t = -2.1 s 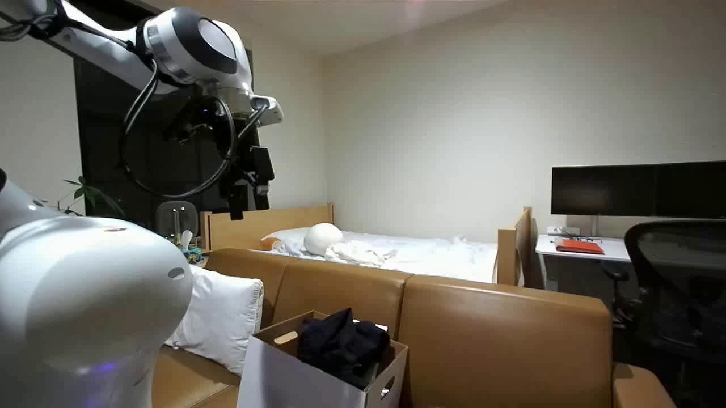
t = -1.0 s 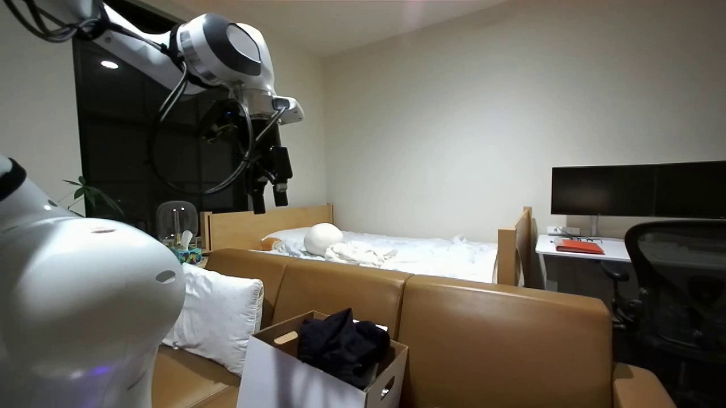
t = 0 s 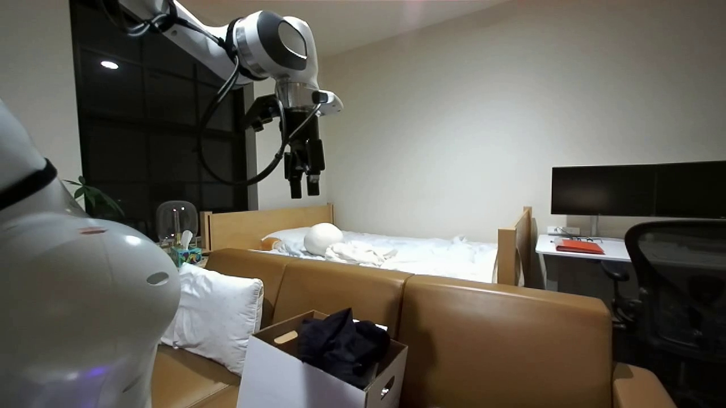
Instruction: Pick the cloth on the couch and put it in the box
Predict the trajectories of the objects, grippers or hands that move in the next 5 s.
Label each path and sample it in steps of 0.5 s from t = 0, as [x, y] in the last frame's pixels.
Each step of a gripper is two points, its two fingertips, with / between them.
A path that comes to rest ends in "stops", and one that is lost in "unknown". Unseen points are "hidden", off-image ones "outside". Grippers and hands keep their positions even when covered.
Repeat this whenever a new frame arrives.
gripper: [314, 196]/[299, 199] [374, 168]/[348, 173] [448, 164]/[416, 172] [477, 204]/[452, 208] [466, 210]/[444, 211] [503, 284]/[487, 268] [520, 307]/[503, 290] [510, 383]/[497, 362] outside outside outside

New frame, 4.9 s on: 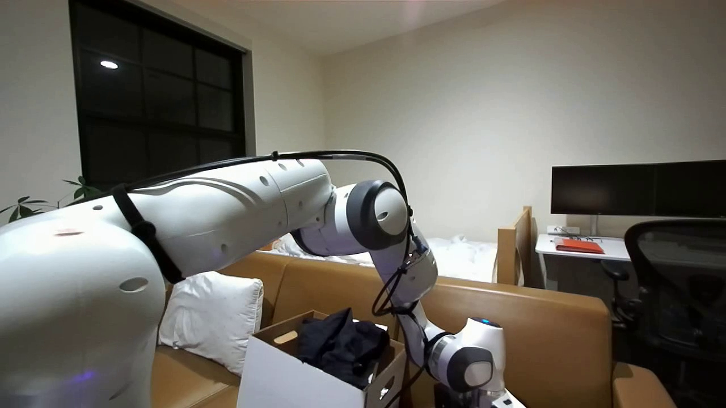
black hoodie cloth: hidden hidden hidden [516, 380] [523, 359] [512, 355] [502, 326] [475, 302] [448, 277] [408, 209] [366, 142]
gripper: outside outside outside [513, 360]/[512, 359] [523, 316]/[523, 315] [508, 308]/[508, 307] [484, 221]/[482, 220] [462, 176]/[461, 176] [440, 159]/[440, 159] [412, 80]/[411, 80] [366, 4]/[365, 4]

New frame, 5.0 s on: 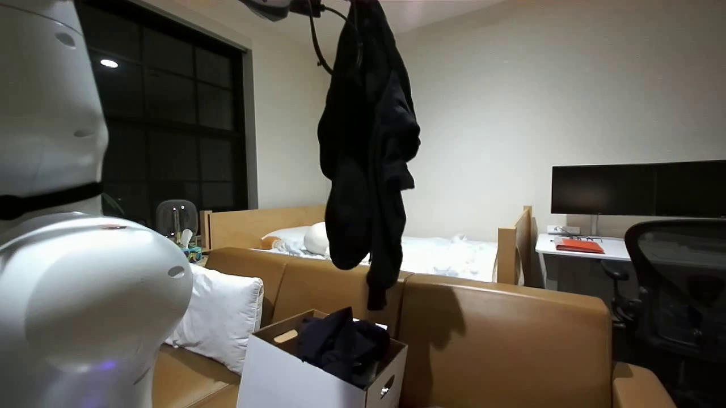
black hoodie cloth: [366, 142] [323, 150] [344, 186] [379, 238] [363, 277] [356, 295] [346, 308] [343, 318] [344, 333] [344, 341] [344, 348]
gripper: [366, 4]/[365, 4] [332, 6]/[331, 6] [366, 68]/[365, 67] [373, 148]/[372, 147] [328, 170]/[328, 169] [345, 211]/[345, 210] [341, 244]/[342, 243] [333, 254]/[334, 254] [338, 298]/[338, 297] [331, 329]/[331, 328] [320, 354]/[321, 353]

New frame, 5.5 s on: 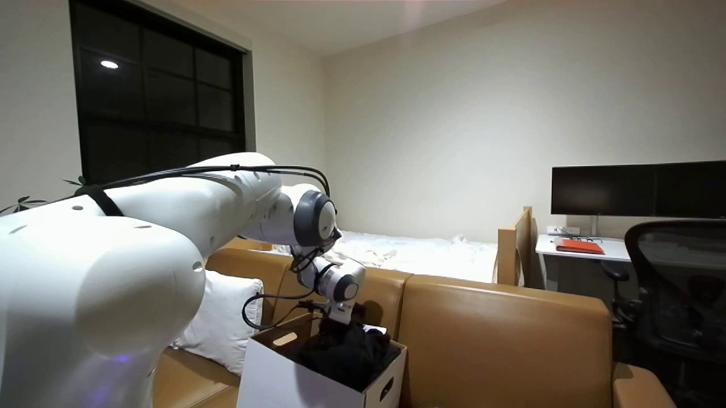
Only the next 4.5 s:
gripper: [312, 370]/[313, 370] [308, 368]/[311, 368] [307, 360]/[317, 359] [326, 304]/[339, 300] [352, 264]/[364, 265] [415, 243]/[414, 248] [468, 258]/[450, 262] [436, 288]/[413, 290] [413, 290]/[386, 289] [408, 293]/[379, 292]

